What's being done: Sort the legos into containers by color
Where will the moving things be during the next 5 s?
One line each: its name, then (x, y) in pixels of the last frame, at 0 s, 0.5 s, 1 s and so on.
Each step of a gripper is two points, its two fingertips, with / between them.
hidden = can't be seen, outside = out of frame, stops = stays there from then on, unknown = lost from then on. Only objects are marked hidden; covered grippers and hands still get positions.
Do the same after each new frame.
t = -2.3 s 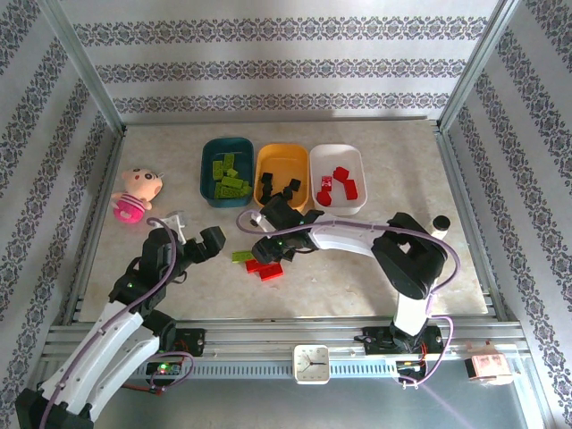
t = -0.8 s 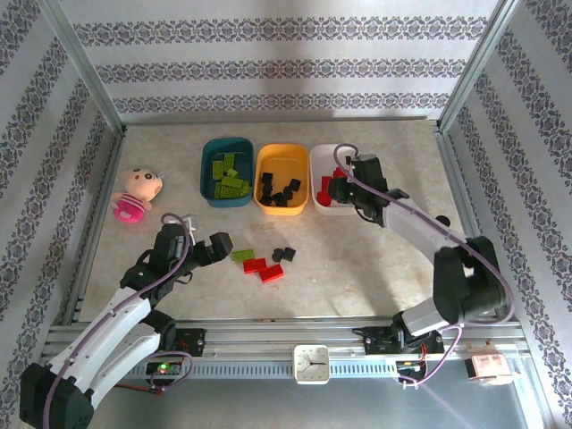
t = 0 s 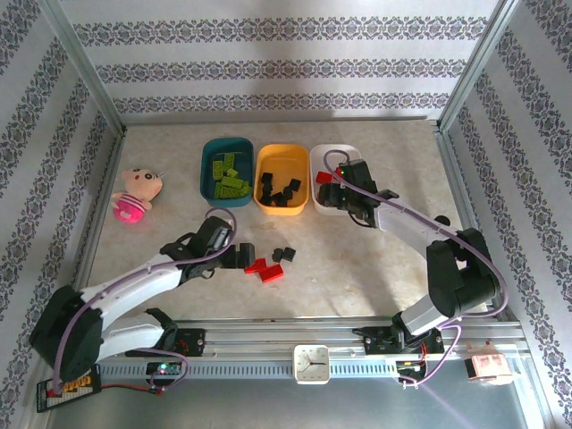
red lego brick: (256, 265) (245, 279) (240, 286) (238, 290) (238, 290) (238, 290) (238, 290) hidden (258, 261) (281, 232) (304, 203)
robot's left gripper: (222, 253)/(250, 254) (231, 250)/(258, 254) (233, 252)/(251, 253) (217, 189)/(235, 186) (214, 173)/(235, 168) (214, 201)/(241, 197) (230, 271)/(250, 274) (235, 287)/(244, 288) (261, 253)/(268, 254) (319, 178)/(325, 179) (319, 176)/(336, 177)
robot's right gripper: (325, 193)/(344, 196) (328, 195)/(347, 198) (329, 199)/(348, 202) (324, 209)/(343, 211) (318, 224)/(337, 223) (317, 229)/(336, 228) (316, 233)/(335, 231) (317, 231)/(336, 231) (323, 232)/(343, 232) (327, 237)/(347, 237) (328, 239)/(348, 239)

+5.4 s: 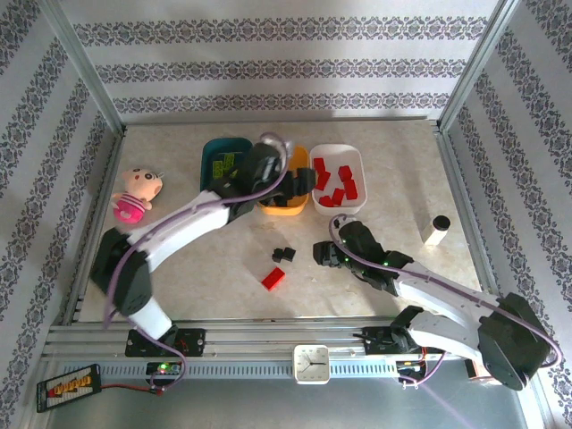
black lego brick: (277, 255) hidden hidden hidden hidden hidden hidden (280, 188) stops
robot's left gripper: (290, 175)/(313, 177) (224, 231)/(253, 232) (201, 246)/(230, 244) (199, 248)/(228, 247) (203, 252)/(232, 251) (221, 256)/(247, 257) (254, 248)/(280, 255) (280, 251)/(299, 261) (290, 253)/(297, 256) (276, 190)/(283, 191) (280, 173)/(295, 172)
robot's right gripper: (317, 248)/(336, 247) (285, 264)/(304, 256) (269, 259)/(283, 246) (272, 257)/(279, 250) (276, 203)/(283, 200) (279, 178)/(292, 177) (288, 183)/(307, 182) (325, 218)/(344, 219) (334, 221)/(352, 222) (333, 226)/(352, 227) (316, 247)/(336, 245)

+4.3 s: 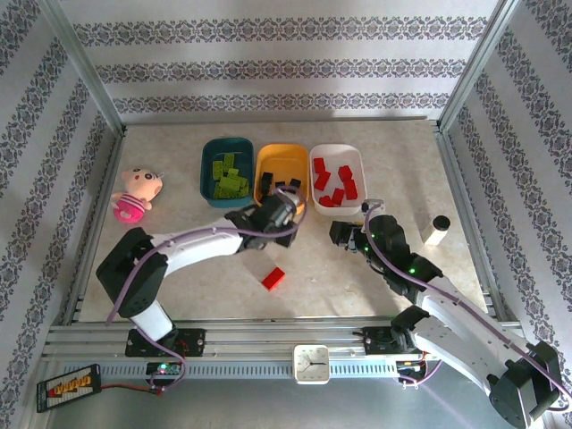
red lego brick: (273, 279) (273, 279) (273, 279) (273, 279) hidden (296, 222) (318, 200) (326, 191) stops
robot's left gripper: (284, 227)/(292, 230) (281, 174)/(290, 174) (267, 169)/(293, 167) (218, 209)/(247, 208) (200, 235)/(229, 231) (195, 240)/(224, 236) (193, 240)/(223, 236) (177, 208)/(211, 204) (163, 204)/(195, 204) (173, 205)/(203, 207) (165, 202)/(196, 201)
robot's right gripper: (334, 223)/(353, 225) (326, 237)/(345, 237) (290, 271)/(310, 261) (264, 291)/(283, 273) (265, 284)/(278, 271) (312, 198)/(330, 196) (328, 175)/(349, 178) (343, 163)/(376, 169) (358, 178)/(392, 185) (385, 186)/(420, 192) (371, 197)/(402, 197)

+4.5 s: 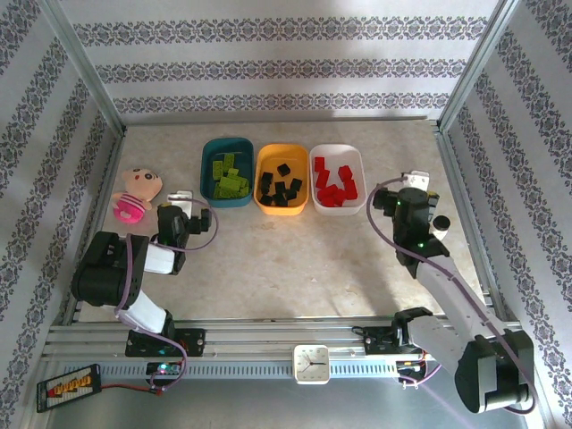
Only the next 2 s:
robot's right gripper: (386, 186)/(420, 192) (371, 197)/(402, 197) stops

